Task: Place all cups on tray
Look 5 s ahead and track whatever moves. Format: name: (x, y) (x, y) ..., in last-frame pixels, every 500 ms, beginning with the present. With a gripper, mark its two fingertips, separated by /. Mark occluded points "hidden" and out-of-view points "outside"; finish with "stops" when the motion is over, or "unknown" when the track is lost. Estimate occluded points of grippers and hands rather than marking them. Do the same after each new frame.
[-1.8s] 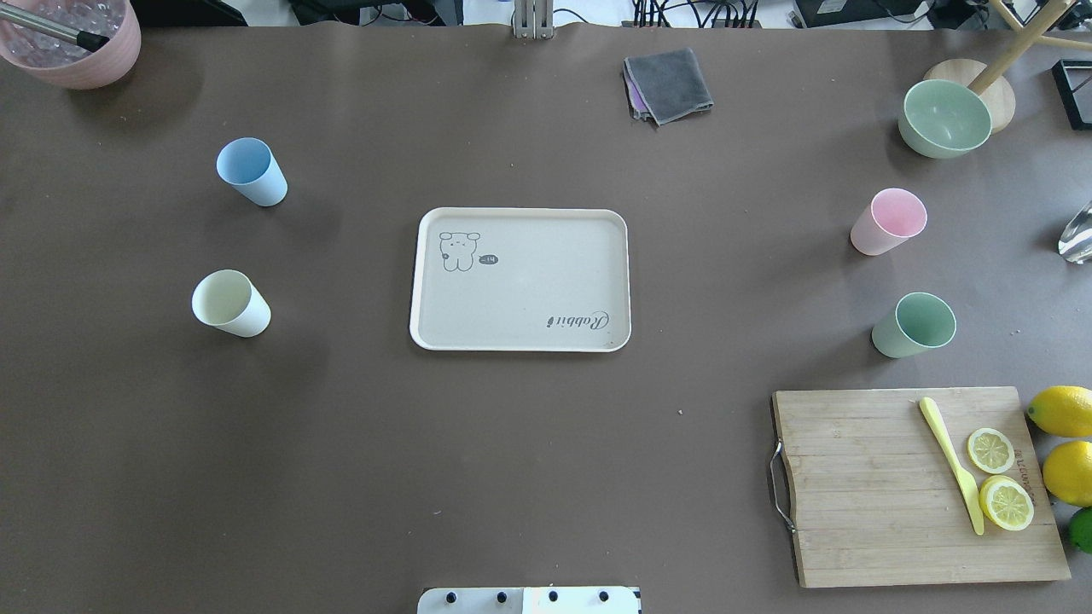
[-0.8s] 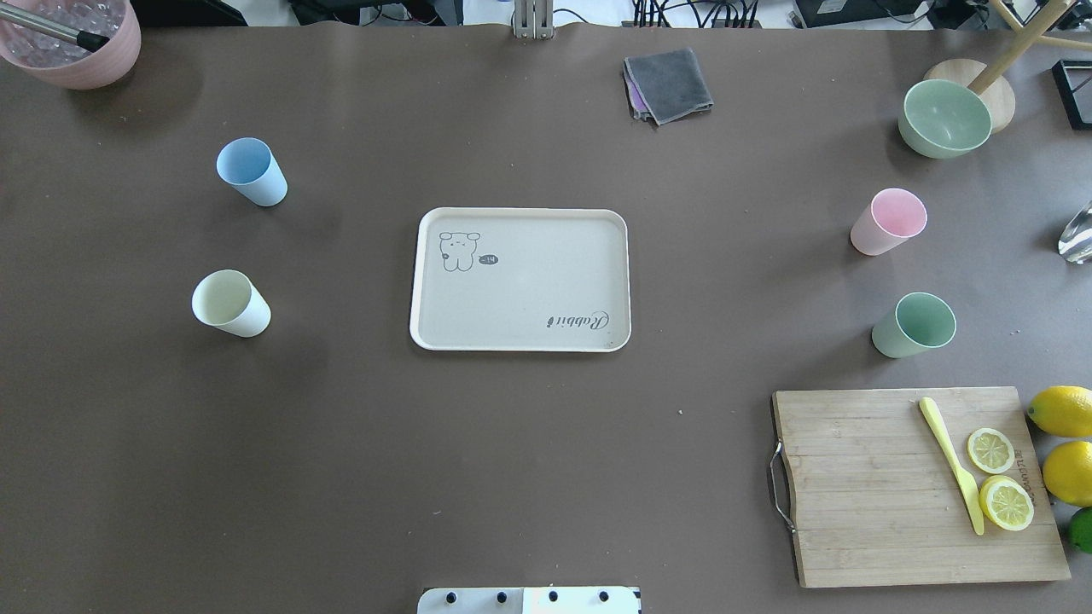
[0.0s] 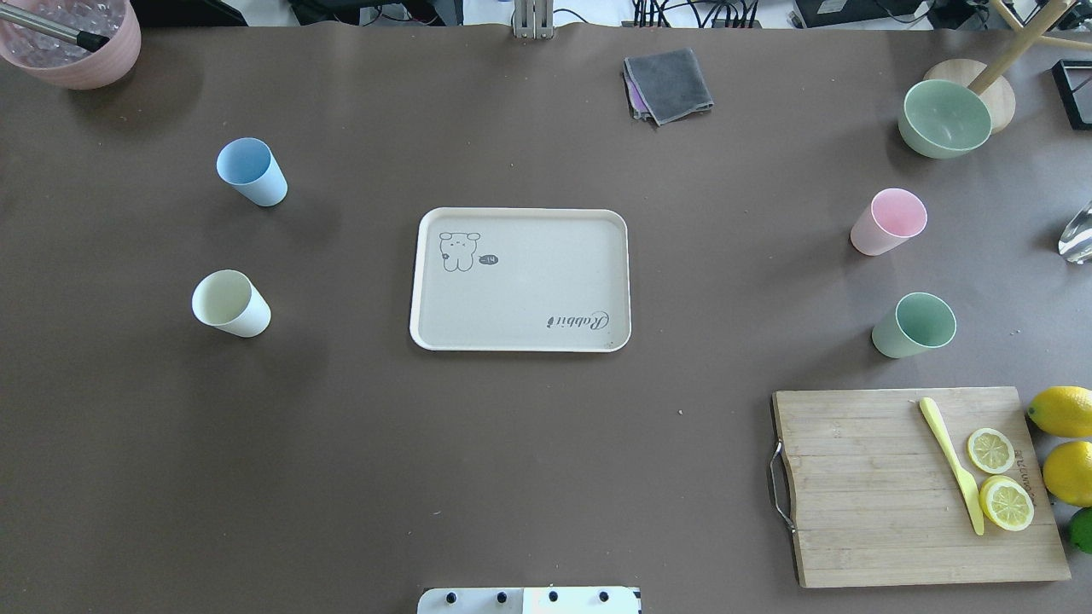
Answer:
cream cup: (232, 304) (232, 304) (232, 304) (232, 304) (239, 301) (252, 298) (340, 285) (420, 278) (449, 299) stops
robot's left gripper: outside outside (84, 231)/(140, 238) (153, 274)/(209, 281) (181, 288)/(218, 294) (225, 289)/(227, 289) (314, 253)/(315, 253) (396, 270)/(398, 271) (423, 288)/(425, 288) (408, 276)/(437, 281) (270, 205)/(335, 222)
robot's right gripper: outside (1087, 177)/outside (1006, 196)/(1079, 196) (993, 203)/(1066, 203) (994, 204)/(1067, 203) (995, 204)/(1069, 204) (995, 206)/(1069, 205) (994, 207)/(1067, 206) (992, 208)/(1066, 207) (990, 208)/(1062, 206) (961, 198)/(1032, 196)

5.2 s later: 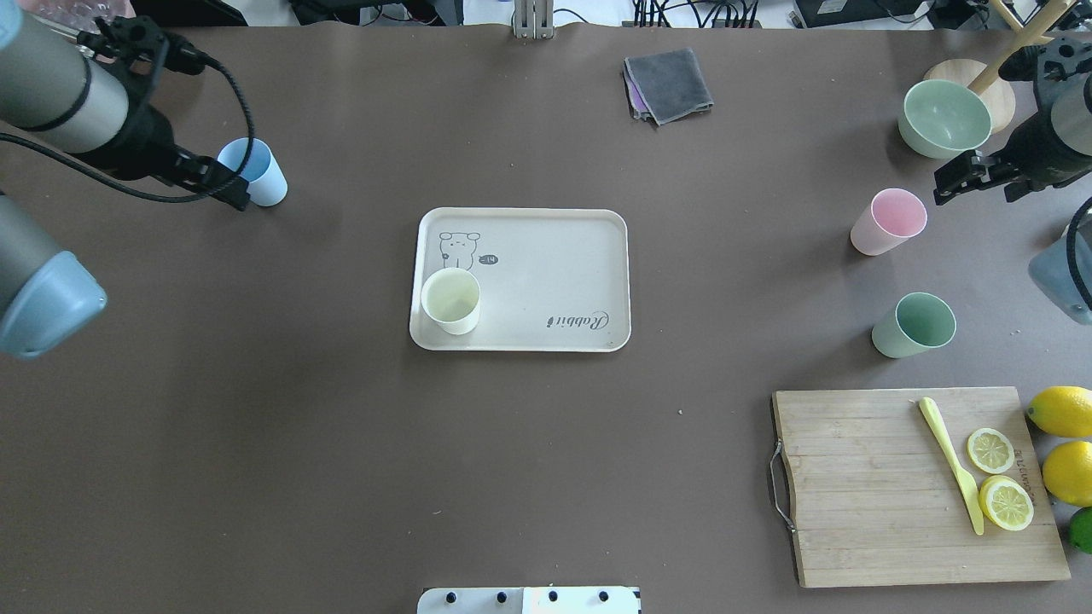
pink cup: (889, 222) (889, 222) (889, 222) (864, 205) (817, 182) (654, 190) (585, 219) (594, 227) stops
robot's left gripper: (179, 179)/(244, 202) (93, 160)/(157, 190) (90, 161)/(154, 190) (91, 162)/(155, 191) (92, 162)/(156, 191) (95, 163)/(159, 191) (96, 164)/(161, 191) (96, 164)/(161, 192) (119, 155)/(181, 180) (164, 130)/(220, 150) (180, 130)/(234, 147)
robot's right gripper: (940, 198)/(1005, 195) (919, 211)/(972, 206) (905, 218)/(944, 215) (910, 219)/(913, 219) (839, 179)/(841, 179) (675, 191)/(678, 192) (609, 221)/(612, 222) (597, 204)/(631, 216) (654, 158)/(725, 174) (784, 141)/(860, 150) (844, 150)/(920, 155)

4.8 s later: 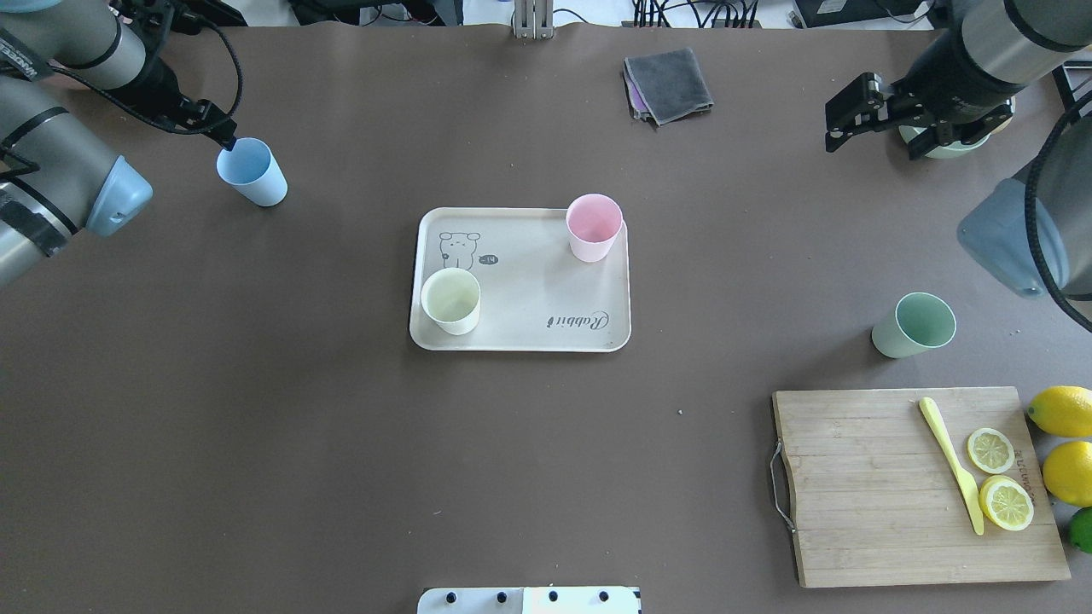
blue cup: (253, 172) (253, 172) (258, 169) (315, 184) (385, 203) (454, 221) (467, 224) stops
robot's left gripper: (174, 127)/(229, 144) (196, 142)/(244, 157) (237, 165)/(249, 169) (286, 148)/(288, 148) (404, 192)/(406, 192) (444, 220)/(447, 220) (415, 198)/(457, 204) (254, 133)/(313, 151) (183, 125)/(243, 147) stops
robot's right gripper: (829, 145)/(905, 152) (850, 153)/(926, 157) (857, 157)/(933, 161) (878, 162)/(954, 163) (961, 200)/(1035, 194) (986, 228)/(1056, 220) (987, 229)/(1056, 222) (971, 244)/(1041, 242) (940, 293)/(1008, 289) (926, 311)/(986, 307) (927, 318)/(949, 315)

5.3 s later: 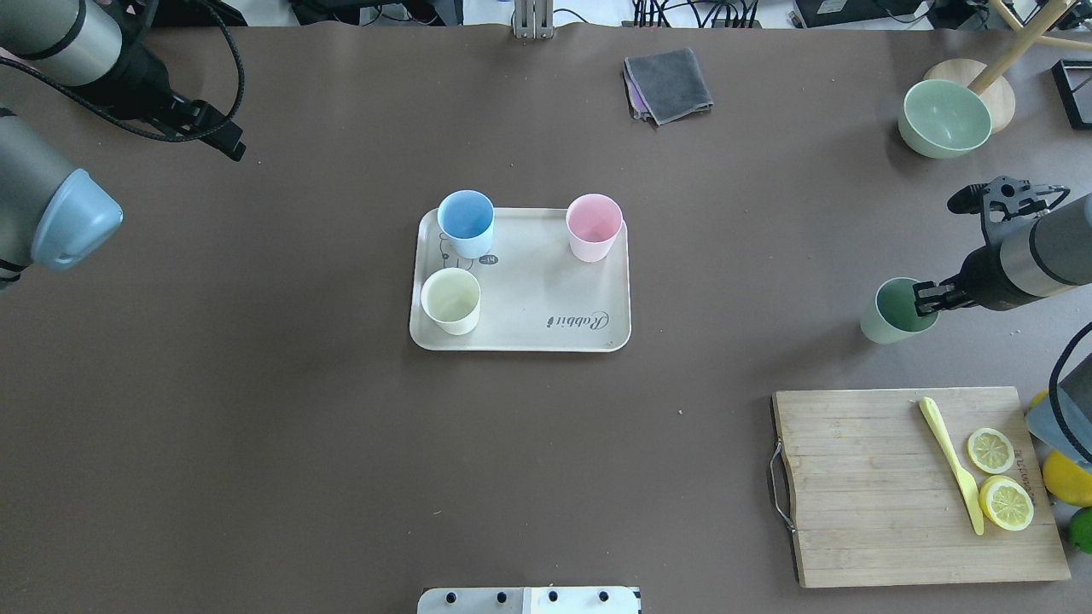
green cup: (899, 310) (778, 290) (656, 270) (574, 280) (567, 288) stops
robot's left gripper: (178, 130)/(237, 153) (179, 132)/(239, 155) (180, 134)/(240, 156) (181, 135)/(241, 157) (181, 135)/(241, 157) (179, 135)/(239, 157) (96, 126)/(159, 150) outside outside outside outside
robot's right gripper: (918, 308)/(922, 308) (823, 260)/(826, 261) (682, 267)/(685, 268) (600, 286)/(603, 287) (584, 290)/(589, 292) (574, 259)/(617, 272) (702, 181)/(772, 190) (1005, 184)/(1076, 174) outside outside outside

